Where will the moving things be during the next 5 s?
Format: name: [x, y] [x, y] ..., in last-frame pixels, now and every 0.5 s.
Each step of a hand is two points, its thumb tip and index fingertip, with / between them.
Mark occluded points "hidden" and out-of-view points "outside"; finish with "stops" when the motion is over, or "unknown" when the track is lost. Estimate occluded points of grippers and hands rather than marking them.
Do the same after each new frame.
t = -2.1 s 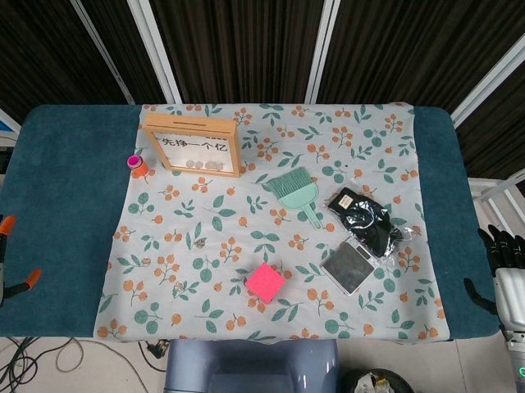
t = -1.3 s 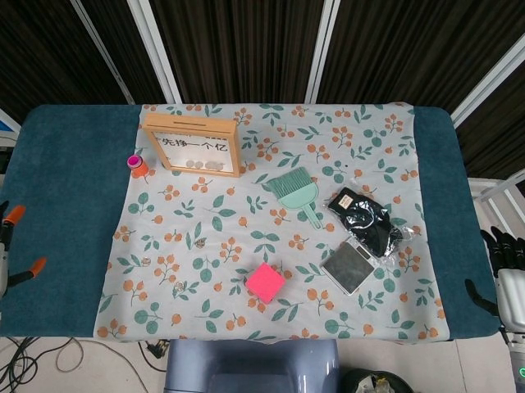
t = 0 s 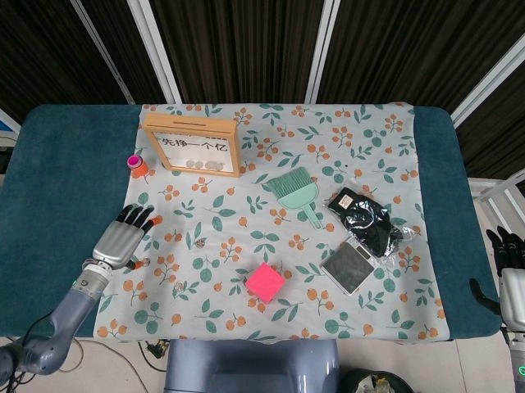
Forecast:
silver coin: [146, 262] [146, 262] [146, 262] [146, 262] [146, 262] [145, 261] [144, 261] [144, 257] [144, 255] [144, 213] [152, 151]
left robot hand: [140, 263]/[161, 219] [143, 265]/[159, 223] [144, 265]/[160, 223] [145, 266]/[160, 224] [145, 265]/[161, 224] [145, 267]/[161, 227] [146, 266]/[156, 240] [144, 260]/[146, 254] [145, 257]/[146, 253] [147, 215]/[146, 211] [155, 152]/[154, 148]

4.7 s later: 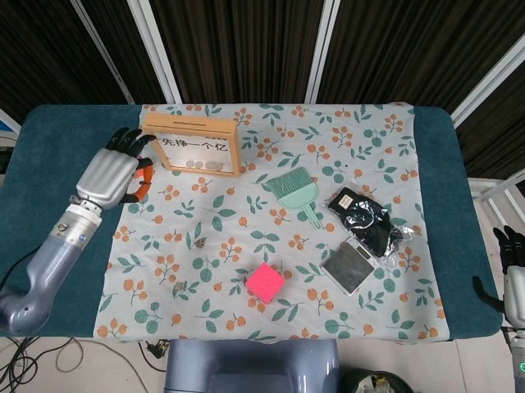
silver coin: [145, 183] [157, 123] [169, 120] [180, 118] [187, 120] [188, 120] [189, 119] [191, 121] [192, 122] [198, 156] [199, 165]
left robot hand: [148, 184]/[148, 180] [161, 124]/[160, 120] [171, 121]/[171, 117] [181, 119]/[181, 115] [188, 122]/[188, 118] [189, 122]/[189, 118] [189, 121]/[191, 117] [192, 123]/[193, 119] [191, 123]/[194, 119] [194, 121]/[197, 105] [187, 202]/[195, 181]
right robot hand: [475, 277]/[495, 228] [475, 276]/[496, 228] [477, 275]/[499, 227] [479, 274]/[502, 226] stops

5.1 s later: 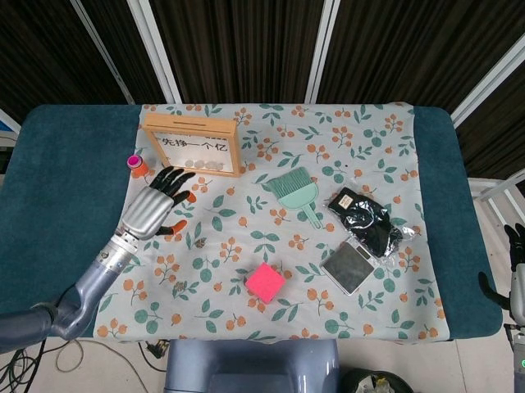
silver coin: [200, 243] [200, 243] [200, 243] [200, 243] [200, 243] [200, 243] [199, 243] [196, 245] [193, 243] [195, 211] [198, 139]
left robot hand: [185, 222]/[194, 201] [200, 251]/[212, 228] [203, 256]/[212, 238] [199, 253]/[205, 239] [195, 252]/[202, 240] [196, 251]/[202, 241] [197, 251]/[202, 242] [196, 250]/[198, 243] [195, 245]/[195, 241] [197, 214]/[197, 210] [202, 142]/[201, 137]

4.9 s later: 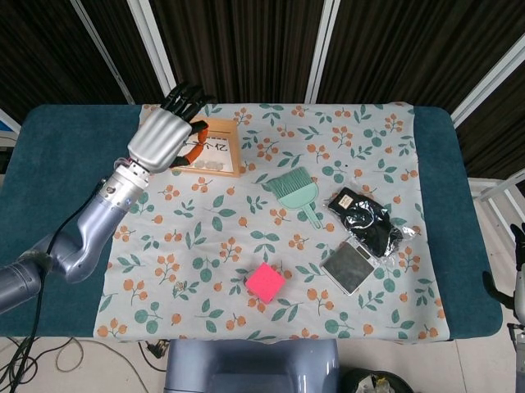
silver coin: [199, 143] [198, 123] [194, 113] [189, 118] [188, 121] [191, 128] [198, 148] [204, 165] stops
left robot hand: [202, 146]/[201, 142] [201, 125]/[200, 121] [197, 114]/[196, 110] [191, 119]/[190, 115] [190, 123]/[189, 118] [191, 123]/[191, 118] [191, 118]/[193, 112] [184, 129]/[187, 119] [159, 224]/[165, 208] [164, 268]/[174, 253] [165, 286]/[178, 272]

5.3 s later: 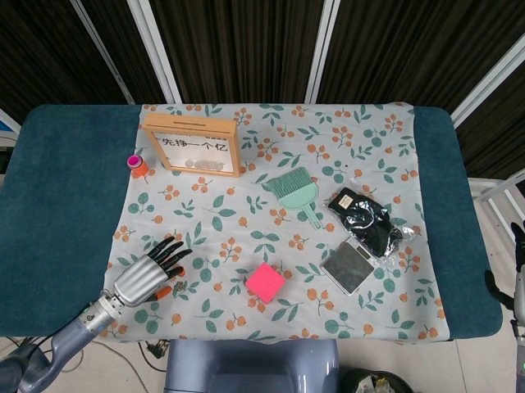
silver coin: [179, 286] [179, 286] [179, 286] [179, 286] [178, 287] [173, 289] [171, 264] [169, 184] [170, 120] [176, 124] [184, 120]
left robot hand: [171, 288]/[182, 275] [172, 293]/[182, 282] [174, 293]/[183, 283] [176, 292]/[183, 284] [175, 292]/[181, 286] [174, 291]/[175, 287] [174, 266]/[173, 262] [172, 186]/[171, 181] [173, 123]/[172, 118] [178, 126]/[178, 121] [186, 122]/[186, 117]
right robot hand: [486, 271]/[513, 223] [488, 271]/[514, 223] [488, 271]/[514, 223] [488, 271]/[514, 223] [489, 270]/[515, 223] [488, 270]/[514, 223] [488, 270]/[515, 223] [490, 270]/[518, 223] [493, 269]/[523, 223] [495, 269]/[523, 223] [498, 269]/[523, 223]

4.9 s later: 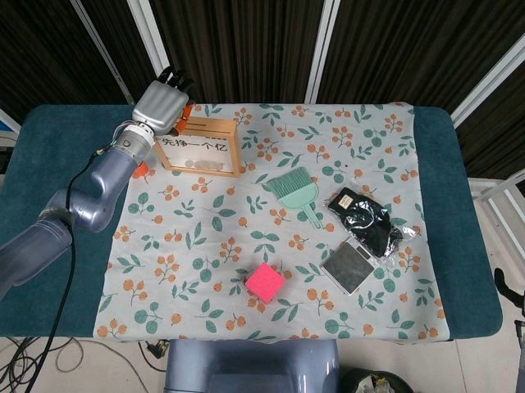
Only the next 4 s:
silver coin: [184, 120] [187, 120] [188, 120] [190, 120] [191, 121] [192, 130] [194, 164] stops
left robot hand: [185, 122]/[185, 117] [189, 122]/[189, 117] [189, 122]/[189, 117] [191, 123]/[192, 118] [192, 123]/[193, 119] [192, 122]/[193, 118] [181, 128]/[184, 119] [120, 181]/[124, 152] [78, 238]/[77, 197]
right robot hand: [498, 269]/[523, 223] [499, 269]/[523, 223] [500, 269]/[523, 223] [502, 268]/[523, 223] [502, 268]/[523, 223] [502, 268]/[523, 223] [497, 269]/[518, 224] [471, 276]/[483, 229] [458, 281]/[462, 232]

